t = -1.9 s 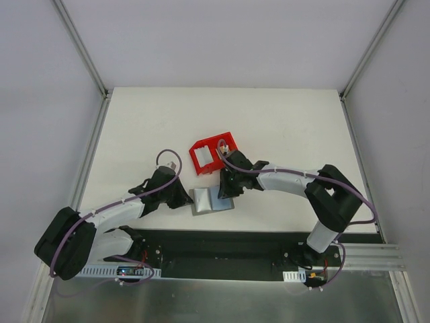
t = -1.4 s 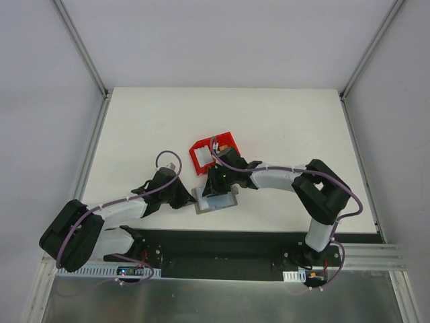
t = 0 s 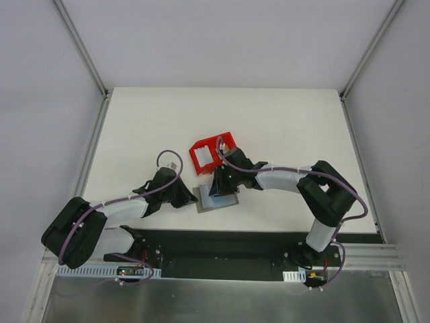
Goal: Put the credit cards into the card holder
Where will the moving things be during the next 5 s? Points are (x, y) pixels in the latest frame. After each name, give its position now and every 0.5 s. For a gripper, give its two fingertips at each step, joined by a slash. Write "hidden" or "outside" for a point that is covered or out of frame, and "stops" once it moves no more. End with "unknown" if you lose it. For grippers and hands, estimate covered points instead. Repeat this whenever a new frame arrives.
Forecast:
robot's right gripper: (209, 195)/(214, 195) (207, 186)/(212, 185) (225, 193)/(231, 192) (214, 192)/(220, 192) (198, 203)/(203, 202) (224, 190)/(232, 189) (226, 192)/(234, 191) (228, 192)/(236, 192) (226, 195)/(231, 194) (222, 196)/(230, 194) (227, 192)/(235, 191)

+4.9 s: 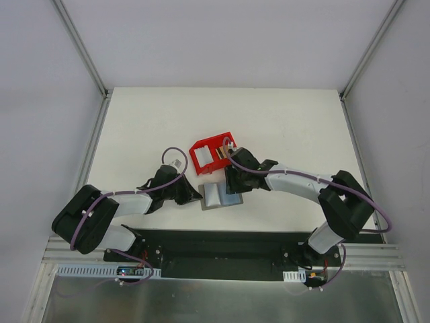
robot's right gripper: (227, 192)/(235, 190) (223, 194)/(231, 193) (209, 194)/(217, 193) (201, 199)/(208, 198) (224, 188)/(234, 187) (225, 195)/(235, 194) (221, 195)/(230, 194) (206, 196)/(213, 194) (197, 198)/(205, 197) (209, 170)/(217, 170) (209, 150)/(219, 149)

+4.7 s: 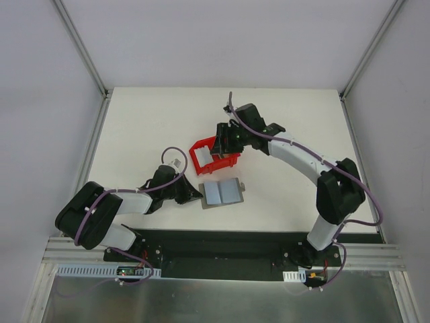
gold credit card: hidden hidden hidden hidden hidden (213, 147) (221, 160) (223, 191) (219, 193) (217, 194) (214, 196)
robot's right gripper: (211, 153)/(220, 152) (211, 156)/(221, 155) (204, 155)/(215, 154) (204, 157)/(212, 157) (206, 156)/(209, 155) (212, 149)/(212, 149) (227, 152)/(227, 152) (224, 192)/(224, 192) (222, 193)/(222, 193) (221, 196)/(221, 196) (219, 197)/(219, 197)

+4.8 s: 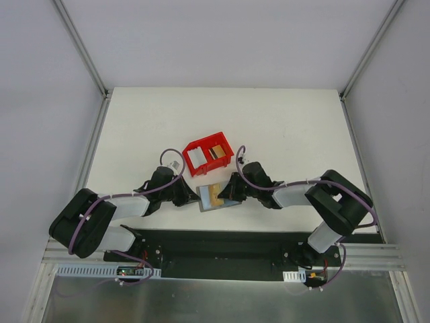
robot's right gripper: (219, 197)/(219, 197) (212, 199)/(213, 199) (215, 199)/(222, 199) (210, 200)/(215, 200) (217, 193)/(226, 192) (222, 199)/(231, 199) (207, 198)/(215, 197) (202, 199)/(210, 198) (225, 196)/(235, 196) (226, 199)/(231, 198) (213, 199)/(218, 197)

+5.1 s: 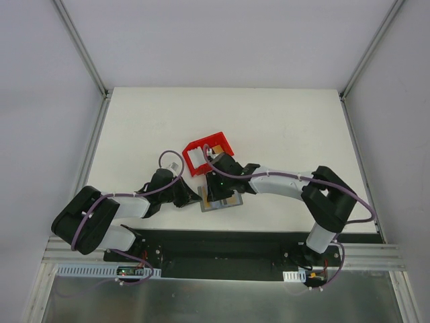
red plastic bin: (208, 154) (208, 154) (208, 154) (208, 154) (207, 154) (203, 155) (199, 156) stops
gold credit card: hidden hidden hidden hidden hidden hidden (200, 153) (216, 142) (222, 172) (222, 194) (221, 194)
robot's right gripper: (208, 200)/(213, 199) (198, 193)/(206, 190) (198, 152)/(211, 149) (194, 154)/(208, 152) (194, 157)/(205, 156) (195, 156)/(200, 156) (199, 152)/(200, 152) (215, 136)/(215, 136) (229, 182)/(229, 182) (224, 192)/(224, 192) (220, 190)/(220, 190)

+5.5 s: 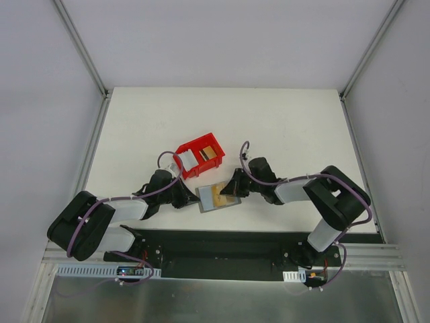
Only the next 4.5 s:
gold credit card: (219, 195) (220, 195) (214, 199) (211, 200) (206, 201) (202, 202) (206, 200) (210, 197) hidden hidden
robot's left gripper: (197, 199)/(197, 199) (197, 199)/(197, 199) (197, 199)/(198, 199) (197, 200)/(198, 200) (197, 200)/(197, 200) (193, 201)/(193, 201) (194, 198)/(195, 198) (205, 192)/(205, 192) (220, 195)/(229, 194) (218, 197)/(226, 196)
robot's right gripper: (221, 193)/(221, 193) (221, 193)/(221, 193) (214, 196)/(217, 197) (211, 196)/(218, 197) (207, 200)/(214, 200) (226, 192)/(239, 191) (233, 193)/(235, 193) (235, 195)/(235, 195) (235, 194)/(236, 194) (234, 191)/(234, 191)

